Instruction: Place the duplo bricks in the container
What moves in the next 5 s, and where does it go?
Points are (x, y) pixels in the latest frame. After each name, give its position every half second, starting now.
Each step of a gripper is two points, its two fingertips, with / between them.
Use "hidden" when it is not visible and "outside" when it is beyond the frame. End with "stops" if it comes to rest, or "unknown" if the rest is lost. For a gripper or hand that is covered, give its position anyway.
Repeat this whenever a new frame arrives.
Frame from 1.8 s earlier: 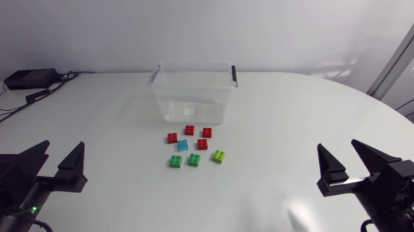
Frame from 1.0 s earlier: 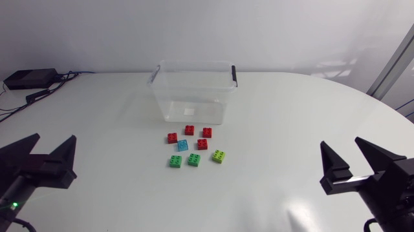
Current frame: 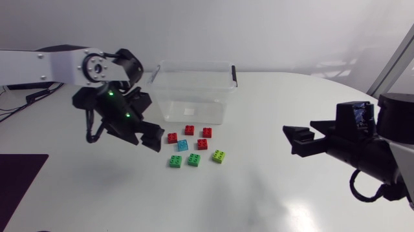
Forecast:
green duplo brick: (175, 161) (175, 161) (157, 175) (139, 190) (128, 198) (128, 198) hidden (133, 176) (141, 127) (156, 98) (173, 104)
lime duplo brick: (219, 156) (219, 156) (219, 156) (219, 156) (219, 156) (219, 155) (224, 122) (222, 89) hidden hidden hidden
robot's left gripper: (136, 148)/(159, 156) (157, 154)/(179, 162) (163, 161)/(183, 168) (172, 164)/(179, 166) (161, 150)/(170, 155) (126, 184)/(138, 199) (120, 192)/(129, 209) (124, 197)/(128, 205) (136, 132)/(141, 138) (155, 69)/(162, 72) (170, 72)/(180, 74)
robot's right gripper: (282, 128)/(311, 124) (253, 149)/(278, 140) (238, 153)/(260, 142) (224, 159)/(242, 144) (215, 166)/(230, 148) (218, 159)/(223, 153) (224, 142)/(230, 136) (221, 86)/(228, 82) (215, 74)/(223, 70) (212, 75)/(230, 67) (204, 132)/(223, 115)

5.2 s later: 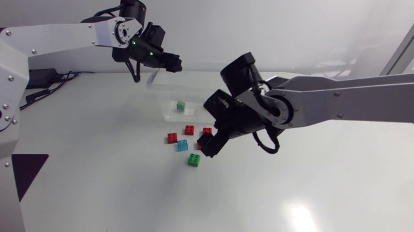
green duplo brick: (180, 106) (188, 111) stops
green duplo brick: (194, 160) (194, 160) hidden (194, 155) (198, 124) (204, 85) (206, 70) (209, 111) (208, 110) (208, 110) hidden
red duplo brick: (172, 138) (172, 138) (172, 138) (172, 138) (173, 139) (175, 141) (165, 135) (158, 97) (170, 48) (186, 55) (181, 72)
robot's left gripper: (168, 69)/(182, 72) (132, 65)/(149, 74) (141, 122)/(149, 137) (158, 137)/(163, 153) (169, 135)/(171, 152) (173, 142)/(173, 148) (161, 144)/(161, 151) (154, 99)/(157, 106) (166, 53)/(172, 57) (180, 59)/(188, 63) (159, 49)/(176, 55)
robot's right gripper: (198, 146)/(216, 128) (190, 170)/(204, 152) (191, 169)/(202, 155) (198, 165)/(202, 158) (205, 147)/(210, 139) (210, 90)/(218, 84) (209, 74)/(216, 71) (205, 80)/(220, 73) (209, 92)/(232, 81) (201, 135)/(222, 122) (192, 146)/(212, 136)

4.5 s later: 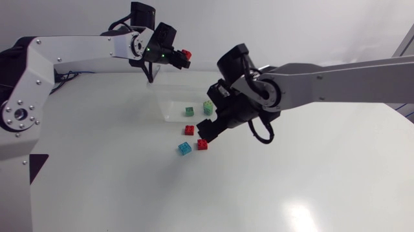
green duplo brick: (208, 110) hidden hidden hidden hidden (208, 110) (208, 110) (205, 109) (194, 105) stops
translucent blue duplo brick: (184, 148) (184, 148) (184, 149) (184, 149) (185, 148) (186, 148) (184, 146) (173, 133) (164, 83) (173, 64) (178, 85)
red duplo brick: (186, 55) (181, 72) (177, 89) (172, 106) stops
red duplo brick: (202, 144) (203, 145) (203, 145) (203, 145) (209, 121) (215, 96) (219, 63) hidden (205, 114) (199, 114) (199, 114)
robot's left gripper: (180, 59)/(188, 63) (159, 49)/(176, 55) (143, 62)/(161, 75) (156, 110)/(166, 129) (175, 140)/(183, 158) (180, 146)/(188, 161) (186, 149)/(188, 155) (171, 134)/(174, 141) (165, 79)/(171, 85) (172, 65)/(179, 68) (175, 60)/(185, 63)
robot's right gripper: (201, 135)/(222, 122) (192, 146)/(212, 136) (194, 151)/(213, 143) (201, 149)/(209, 146) (207, 140)/(215, 138) (216, 102)/(225, 100) (217, 68)/(227, 67) (210, 75)/(219, 74) (210, 77)/(232, 74) (209, 108)/(235, 100) (204, 140)/(227, 132)

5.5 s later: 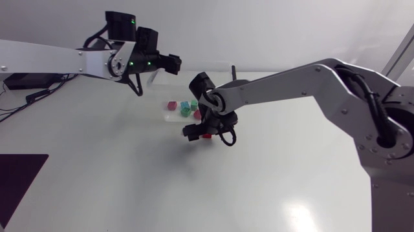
lime duplo brick: hidden hidden hidden hidden hidden hidden hidden hidden (209, 104) (207, 104) (199, 102)
red duplo brick: (207, 132) (207, 132) (207, 132) (207, 132) (207, 132) (206, 132) (204, 133) (201, 133) (204, 78) (211, 72) (208, 105)
robot's left gripper: (163, 60)/(183, 65) (131, 58)/(157, 66) (120, 73)/(146, 82) (114, 72)/(141, 82) (109, 70)/(138, 81) (107, 68)/(136, 80) (108, 72)/(137, 84) (109, 83)/(136, 97) (127, 106)/(150, 118) (158, 118)/(178, 129) (178, 119)/(198, 127)
robot's right gripper: (195, 139)/(217, 134) (197, 137)/(219, 134) (202, 132)/(219, 131) (203, 132)/(218, 132) (202, 135)/(216, 134) (201, 135)/(213, 134) (203, 135)/(212, 134) (199, 136)/(208, 135) (195, 82)/(206, 81) (207, 68)/(218, 69) (208, 70)/(230, 71)

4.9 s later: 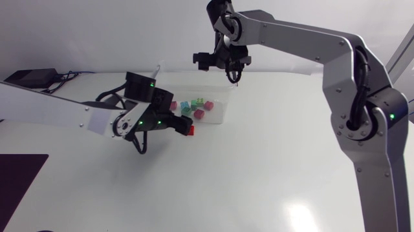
red duplo brick: (189, 130) (189, 130) hidden (190, 131) hidden hidden hidden hidden (176, 111) stops
robot's left gripper: (174, 119)/(194, 127) (181, 129)/(201, 135) (178, 134)/(197, 139) (180, 134)/(196, 137) (179, 141)/(186, 143) (163, 91)/(172, 92) (174, 74)/(182, 75) (166, 65)/(187, 70) (123, 49)/(151, 56) (65, 51)/(102, 58) (31, 73)/(73, 81)
robot's right gripper: (207, 69)/(228, 70) (215, 64)/(240, 66) (218, 72)/(244, 73) (218, 71)/(244, 73) (222, 68)/(248, 69) (227, 67)/(254, 68) (230, 69)/(257, 68) (234, 64)/(263, 63) (265, 62)/(299, 62) (292, 72)/(330, 71) (329, 83)/(373, 82)

